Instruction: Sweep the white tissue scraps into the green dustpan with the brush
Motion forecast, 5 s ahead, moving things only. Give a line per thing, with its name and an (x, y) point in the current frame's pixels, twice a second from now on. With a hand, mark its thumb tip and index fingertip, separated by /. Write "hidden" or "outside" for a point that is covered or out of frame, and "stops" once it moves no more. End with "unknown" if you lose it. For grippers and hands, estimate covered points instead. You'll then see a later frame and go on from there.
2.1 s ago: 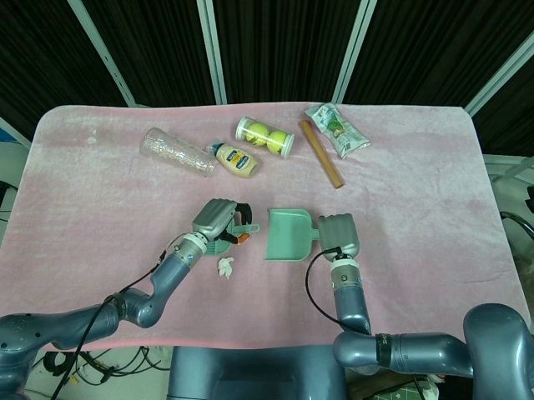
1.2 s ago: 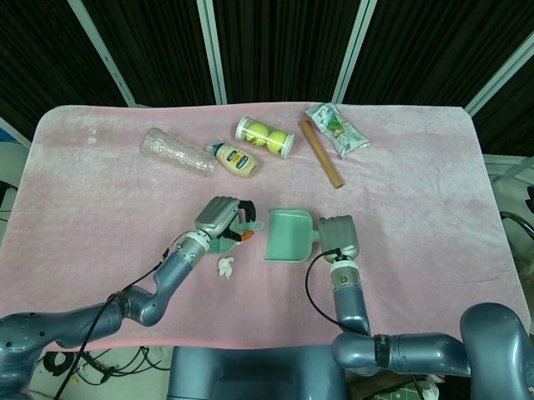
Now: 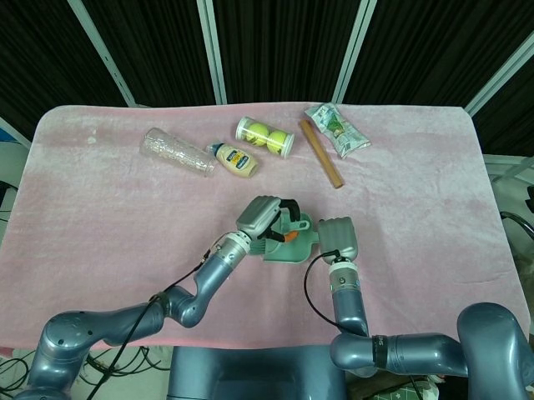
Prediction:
green hand brush: (271, 231) (289, 231) (260, 224) (258, 225) (281, 232) (294, 235) (286, 230) (255, 231) (229, 249) (222, 258) (238, 264)
green dustpan: (295, 238) (295, 238) (295, 238) (298, 237) (301, 236) (301, 239) (298, 248) (293, 261) (289, 269) stops
white tissue scrap: hidden hidden (274, 238) (275, 238) hidden hidden (294, 251) (287, 264) (282, 273) stops
white tissue scrap: hidden hidden hidden hidden hidden hidden hidden (288, 246) (283, 254) stops
left hand: (297, 233)/(298, 220) (317, 232)/(317, 219) (285, 222)/(283, 210) (282, 222)/(282, 211) (308, 232)/(307, 220) (322, 235)/(322, 222) (309, 230)/(308, 218) (276, 231)/(275, 218) (250, 246)/(248, 234) (243, 256)/(241, 243) (261, 261)/(260, 250)
right hand: (323, 240)/(322, 228) (324, 240)/(323, 228) (323, 241)/(322, 229) (325, 240)/(325, 228) (329, 239)/(328, 227) (330, 242)/(328, 230) (327, 250)/(326, 238) (321, 262)/(319, 250) (316, 271)/(315, 258) stops

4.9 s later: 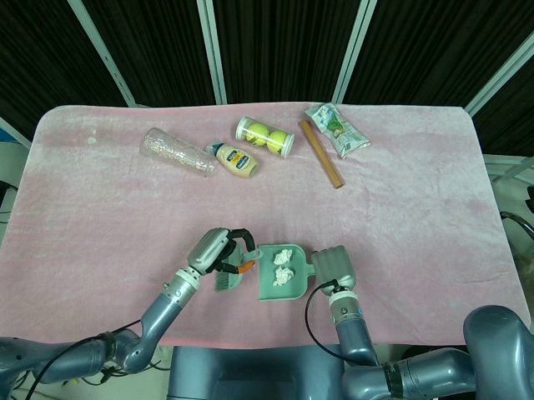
green hand brush: (231, 265) (263, 262) (279, 257) (238, 257) (240, 264) (274, 262) (291, 257) (283, 246) (238, 224) (219, 219) (200, 220)
green dustpan: (290, 272) (292, 269) (292, 269) (293, 270) (293, 270) (293, 269) (294, 267) (296, 267) (298, 266) stops
white tissue scrap: hidden hidden (245, 267) (245, 267) hidden hidden hidden hidden (288, 261) stops
white tissue scrap: (283, 276) (285, 274) (285, 274) (285, 274) (285, 274) (287, 275) (294, 277) (294, 277) (297, 275) stops
white tissue scrap: (283, 257) (285, 254) hidden (285, 255) (285, 255) (285, 255) hidden hidden (302, 252) stops
left hand: (254, 262)/(253, 250) (286, 260)/(285, 247) (300, 255)/(300, 242) (259, 256)/(259, 243) (265, 262)/(264, 251) (298, 260)/(296, 248) (314, 257)/(313, 244) (305, 246)/(303, 233) (261, 224)/(260, 212) (242, 219)/(240, 207) (224, 225)/(224, 213)
right hand: (318, 272)/(316, 260) (320, 270)/(318, 258) (320, 270)/(319, 259) (320, 272)/(319, 260) (320, 272)/(319, 260) (322, 271)/(320, 259) (324, 269)/(322, 257) (326, 269)/(324, 256) (329, 267)/(326, 253) (333, 264)/(329, 244) (344, 261)/(339, 233)

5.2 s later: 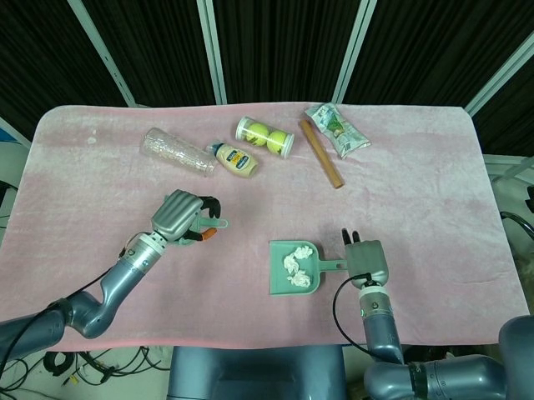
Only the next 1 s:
green hand brush: (191, 222) (175, 237) (174, 243)
left hand: (216, 229)/(218, 217) (197, 247)/(201, 231) (187, 250)/(196, 216)
right hand: (350, 260)/(345, 228) (357, 259)/(350, 226) (364, 256)/(354, 223)

